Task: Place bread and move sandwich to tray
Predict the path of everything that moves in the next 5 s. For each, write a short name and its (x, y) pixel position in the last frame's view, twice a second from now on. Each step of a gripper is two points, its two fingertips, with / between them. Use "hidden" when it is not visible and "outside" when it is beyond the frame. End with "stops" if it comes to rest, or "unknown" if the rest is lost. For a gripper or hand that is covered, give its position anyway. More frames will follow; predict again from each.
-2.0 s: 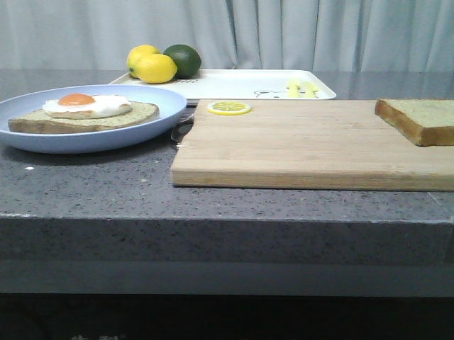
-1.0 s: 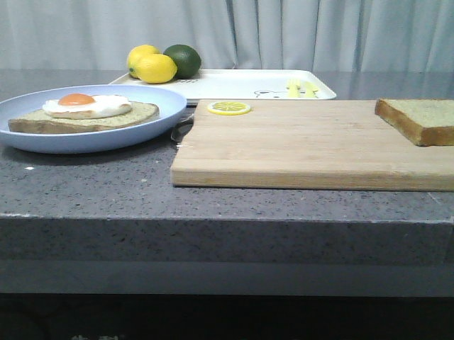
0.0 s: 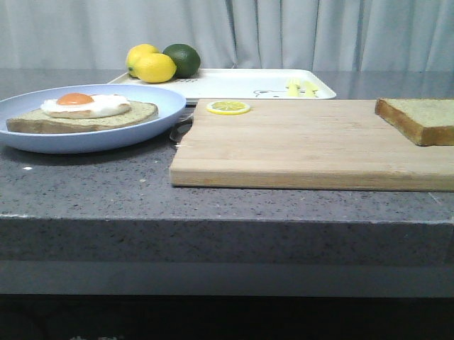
plain bread slice: (433, 121) (433, 121) (433, 121) (433, 121) (433, 121) (432, 121) (378, 81) (239, 9) (68, 50) (85, 78) (84, 88)
right gripper: outside outside outside outside outside outside outside outside (109, 22)/(128, 33) (128, 46)/(149, 63) (181, 36)/(201, 55)

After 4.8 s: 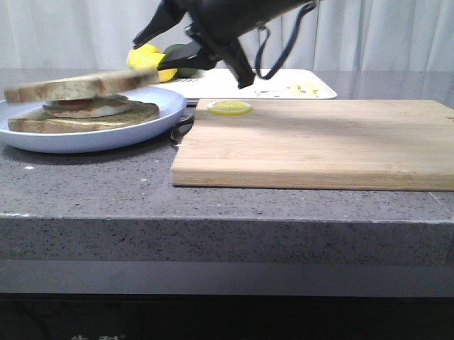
plain bread slice: (83, 85) (87, 93) (87, 93) (87, 93) (87, 93) (87, 93) (85, 93) (77, 89) (85, 59) (138, 26) (195, 47)
blue plate: (85, 120) (85, 120) (85, 120) (85, 120) (85, 120) (85, 120) (84, 120) (74, 117) (82, 85) (135, 50) (194, 67)
bread slice with fried egg: (84, 115) (84, 115) (84, 115) (84, 115) (84, 115) (84, 115) (82, 116) (73, 113) (79, 83) (132, 49) (190, 67)
left gripper: outside outside outside outside outside outside (19, 112)/(8, 127) (16, 113)/(8, 126) outside (76, 33)/(65, 41) (142, 59)/(133, 66)
right gripper: (133, 45)/(157, 67) (257, 23)/(272, 35) outside outside outside outside outside outside outside outside outside

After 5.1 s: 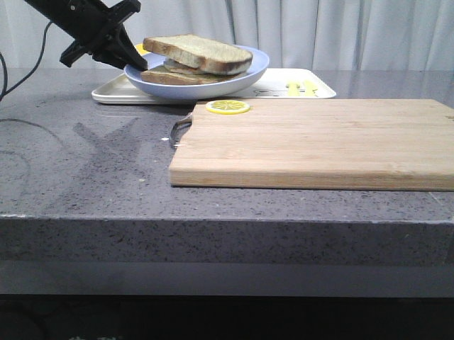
plain bread slice: (198, 54) (211, 55) (212, 53) (220, 57) (228, 61) (233, 64) stops
blue plate: (197, 73) (211, 73) (210, 67) (217, 72) (224, 77) (228, 81) stops
bread slice with fried egg: (193, 73) (206, 73) (206, 73) (213, 75) (221, 77) (226, 79) stops
left gripper: (147, 67)/(137, 74) (166, 69)/(154, 76) (166, 54)/(155, 62) (164, 46)/(152, 54) (162, 37)/(150, 47) (161, 32)/(148, 42) outside outside outside outside outside

